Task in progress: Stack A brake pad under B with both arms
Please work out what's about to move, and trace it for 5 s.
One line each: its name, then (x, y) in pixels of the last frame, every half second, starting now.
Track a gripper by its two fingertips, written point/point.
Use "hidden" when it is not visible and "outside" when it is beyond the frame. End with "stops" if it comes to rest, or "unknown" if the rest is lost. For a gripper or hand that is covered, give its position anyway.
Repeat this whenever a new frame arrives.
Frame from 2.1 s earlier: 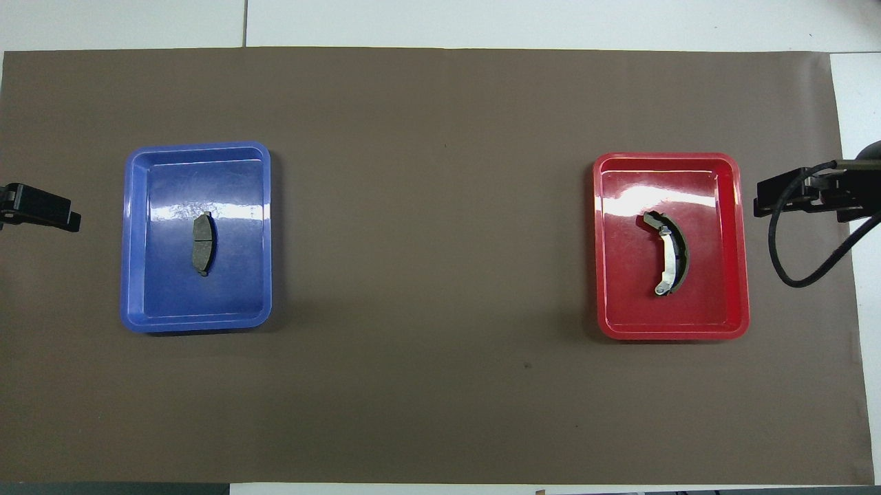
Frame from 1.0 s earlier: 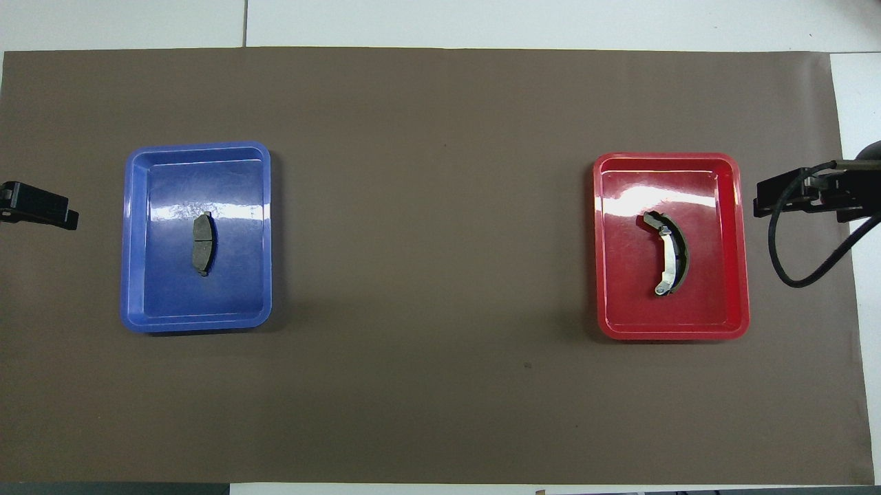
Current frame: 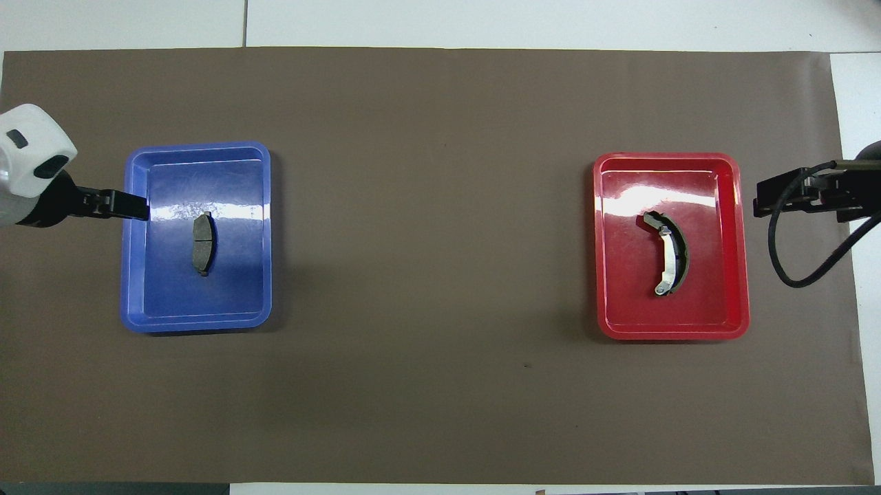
flat dark grey brake pad: (204, 243) (204, 243) (204, 243) (204, 243) (202, 242) (207, 231) (257, 211) (350, 214) (391, 220) (402, 227) (402, 227)
left gripper: (149, 206)/(147, 219) (197, 228)/(194, 241) (212, 236)/(192, 242) (227, 243)/(189, 243) (222, 241)/(188, 240) (221, 227)/(195, 226) (274, 206)/(246, 205) (366, 209)/(339, 209) (409, 217)/(378, 217) (420, 223)/(382, 224) (292, 182)/(268, 184)
right gripper: (754, 201)/(754, 214) (754, 201)/(754, 214) (754, 201)/(754, 214) (754, 201)/(754, 214) (754, 201)/(754, 214) (753, 199)/(753, 214) (730, 204)/(735, 217) (677, 224)/(693, 231) (658, 240)/(685, 244) (657, 250)/(691, 252) (665, 252)/(690, 252)

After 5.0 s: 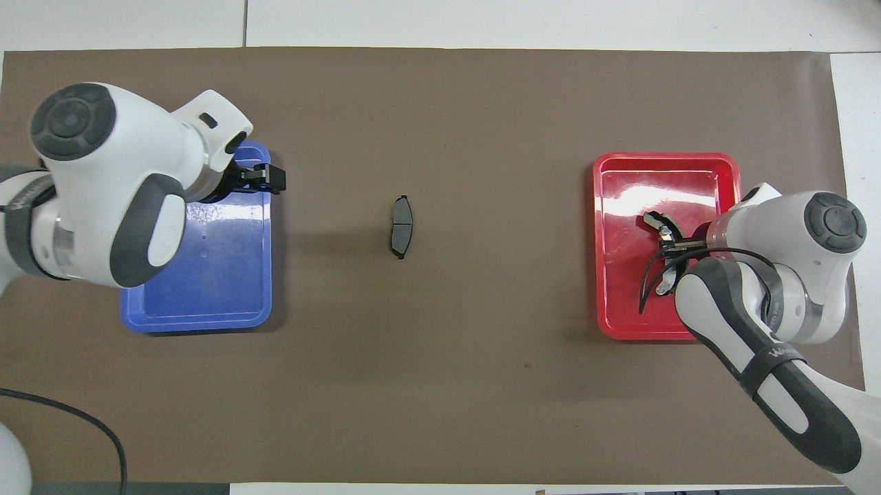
curved brake shoe with silver rib: (669, 252) (656, 241) (583, 215) (526, 212) hidden hidden hidden hidden hidden hidden hidden
left gripper: (285, 180)/(262, 182) (157, 201)/(154, 212) (98, 207)/(95, 221) (85, 215)/(82, 230) (80, 217)/(77, 232) (65, 218)/(62, 234) stops
right gripper: (665, 252)/(690, 252) (653, 238)/(676, 239) (579, 211)/(602, 212) (498, 210)/(522, 211) (438, 215)/(461, 216) (404, 218)/(427, 219) (398, 221)/(421, 223) (398, 223)/(421, 224) stops

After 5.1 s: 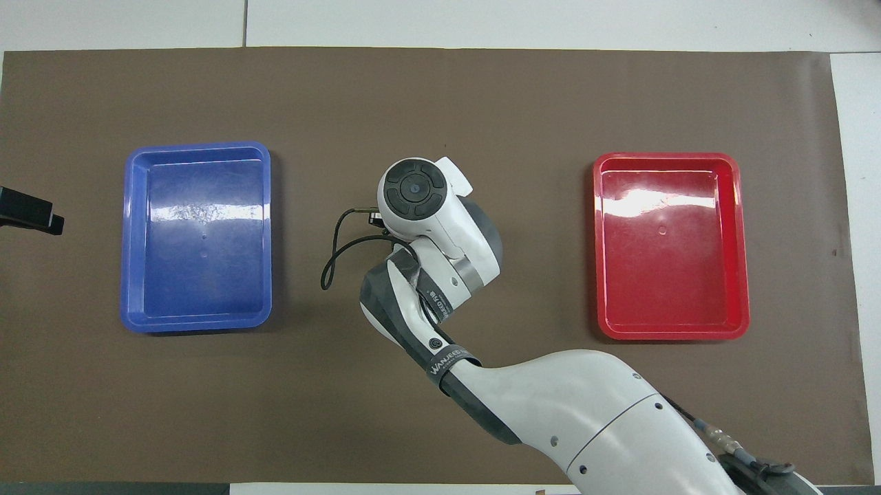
right gripper: (391, 226)/(424, 226) (388, 226)/(427, 226) (406, 191)/(441, 192) (536, 138)/(566, 142) (665, 143)/(681, 152) (748, 180)/(751, 195) (762, 201)/(762, 216) (766, 204)/(766, 219) (770, 206)/(770, 221) stops

